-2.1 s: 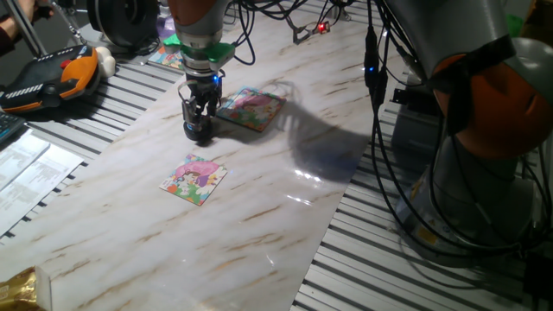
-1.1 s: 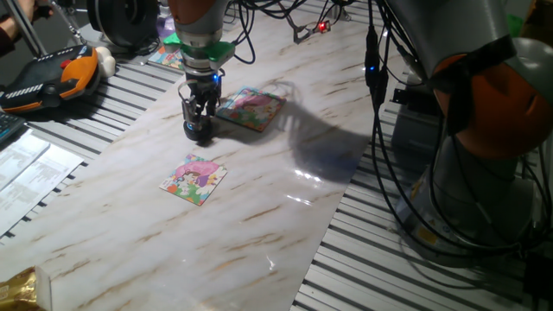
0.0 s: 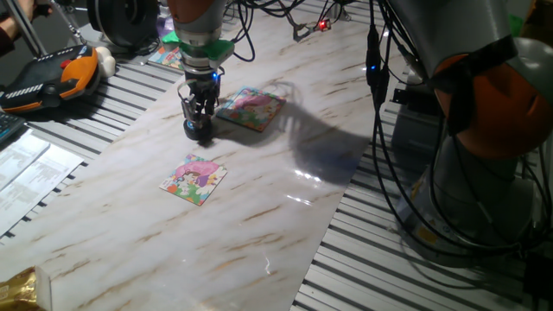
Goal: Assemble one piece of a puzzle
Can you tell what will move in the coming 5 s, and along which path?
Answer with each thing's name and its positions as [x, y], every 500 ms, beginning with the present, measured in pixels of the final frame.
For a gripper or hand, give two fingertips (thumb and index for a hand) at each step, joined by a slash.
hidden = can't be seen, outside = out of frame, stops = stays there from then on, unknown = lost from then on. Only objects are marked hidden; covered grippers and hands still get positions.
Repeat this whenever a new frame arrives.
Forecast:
gripper: [199, 127]/[210, 116] [195, 123]/[207, 111] [189, 128]/[202, 115] [186, 135]/[199, 121] [185, 141]/[198, 127] [185, 146]/[199, 132] [186, 147]/[199, 131] [187, 146]/[200, 131] [186, 145]/[200, 131] [186, 146]/[200, 131] [185, 153]/[198, 138]

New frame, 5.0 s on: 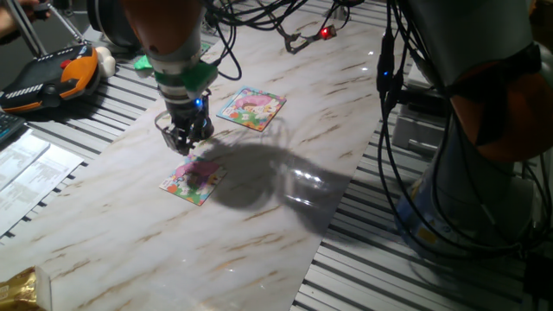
human hand: [30, 12]/[36, 3] [29, 17]/[36, 7] [29, 21]/[41, 8] [26, 24]/[38, 12] stops
gripper: [185, 153]/[198, 138] [179, 168]/[193, 152] [177, 180]/[191, 164] [176, 185]/[190, 169] [177, 189]/[191, 173] [177, 189]/[191, 173] [177, 189]/[192, 173] [177, 189]/[192, 172] [176, 190]/[193, 171] [176, 185]/[193, 168] [182, 183]/[189, 174]

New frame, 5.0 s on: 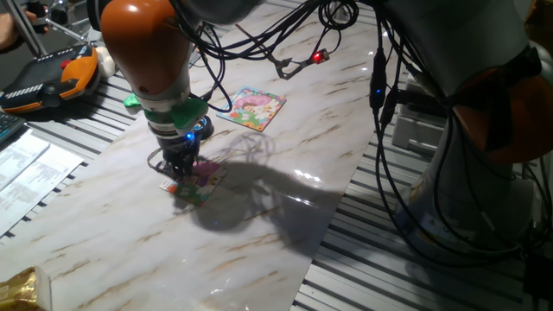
gripper: [182, 183]/[189, 174] [186, 180]/[186, 180] stops

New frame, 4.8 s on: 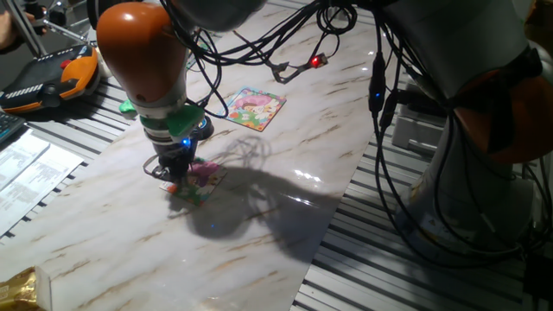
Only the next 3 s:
human hand: [24, 26]/[35, 15] [26, 21]/[37, 10] [22, 12]/[29, 3] outside outside outside outside
gripper: [182, 184]/[182, 183] [187, 174]/[187, 174] [191, 161]/[191, 161] [200, 131]/[200, 131] [211, 106]/[211, 106] [215, 101]/[216, 101] [216, 100]/[216, 100]

